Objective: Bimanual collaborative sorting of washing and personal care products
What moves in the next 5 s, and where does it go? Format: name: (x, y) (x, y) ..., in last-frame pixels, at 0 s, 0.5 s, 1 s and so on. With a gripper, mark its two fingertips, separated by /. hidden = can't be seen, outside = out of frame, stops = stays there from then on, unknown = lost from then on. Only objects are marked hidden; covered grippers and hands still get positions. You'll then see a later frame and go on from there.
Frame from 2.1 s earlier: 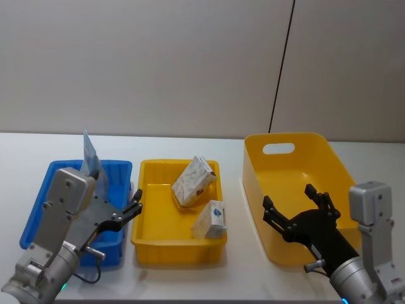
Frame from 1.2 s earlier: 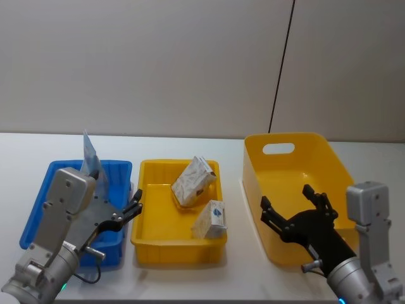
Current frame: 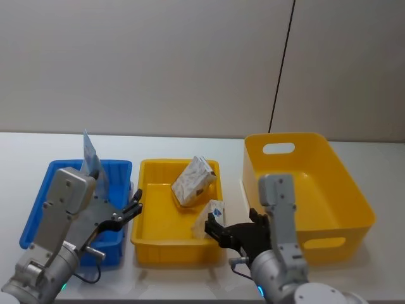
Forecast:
white tissue pack with blue logo: (209, 220) (210, 220) (210, 219) (209, 219) (206, 217) (203, 216) (204, 210) (208, 194) (229, 169) (272, 146) (301, 150)
robot's right gripper: (210, 215)/(250, 210) (196, 217)/(235, 213) (191, 218)/(229, 215) (188, 219)/(226, 216) (180, 216)/(217, 212) (185, 215)/(210, 212) (195, 212)/(208, 210) (195, 194)/(209, 192) (208, 162)/(223, 160) (259, 137)/(275, 135) (292, 145)/(307, 144)

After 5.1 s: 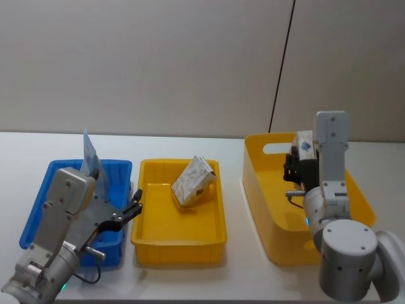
white tissue pack with blue logo: (306, 153) (302, 214) (312, 230) (306, 228) (302, 230) stops
light blue and white tube: (92, 200) (92, 200) (92, 200) (92, 200) (91, 200) (89, 200) (90, 200) (89, 200) (85, 199) (86, 194) (99, 177)
robot's left gripper: (98, 172)/(139, 193) (98, 172)/(139, 193) (98, 172)/(139, 193) (95, 173)/(136, 193) (73, 175)/(116, 191) (64, 179)/(105, 190) (65, 181)/(104, 190) (68, 186)/(103, 194) (76, 190)/(94, 194) (82, 188)/(93, 191) (95, 164)/(106, 168)
robot's right gripper: (295, 148)/(310, 147) (296, 156)/(324, 154) (287, 153)/(329, 150) (277, 145)/(320, 141) (273, 143)/(316, 138) stops

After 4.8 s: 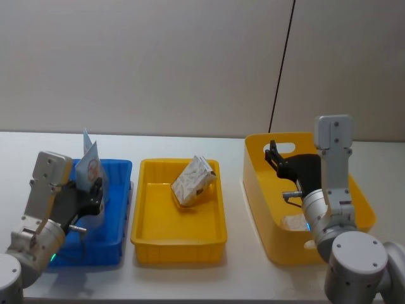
light blue and white tube: (90, 186) (112, 164) (144, 148) (178, 141) (192, 139) (196, 138) stops
robot's left gripper: (88, 177)/(98, 181) (109, 150)/(119, 155) (144, 135)/(155, 141) (181, 130)/(191, 137) (194, 129)/(204, 136) (198, 128)/(208, 135) stops
robot's right gripper: (272, 142)/(315, 137) (272, 142)/(315, 137) (272, 142)/(315, 137) (271, 143)/(314, 138) (256, 152)/(298, 142) (233, 168)/(272, 151) (217, 178)/(253, 155) (204, 183)/(237, 157) (192, 182)/(223, 154) (180, 179)/(210, 151) (179, 172)/(203, 151)

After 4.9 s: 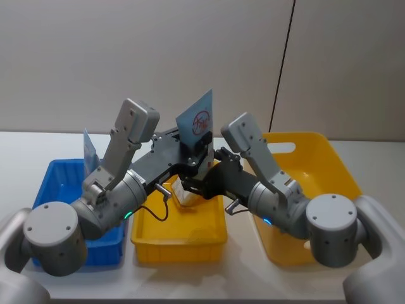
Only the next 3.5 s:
light blue and white tube: (197, 138) (197, 138) (207, 132) (228, 128) (258, 128) (290, 136) (311, 151) (302, 175)
robot's left gripper: (199, 128)/(209, 135) (196, 125)/(214, 137) (188, 120)/(222, 143) stops
robot's right gripper: (179, 173)/(205, 150) (178, 170)/(197, 153) (183, 163)/(203, 149) (206, 152)/(228, 142) (237, 150)/(261, 144) (272, 160)/(296, 158) (296, 179)/(320, 178) (297, 185)/(332, 183)

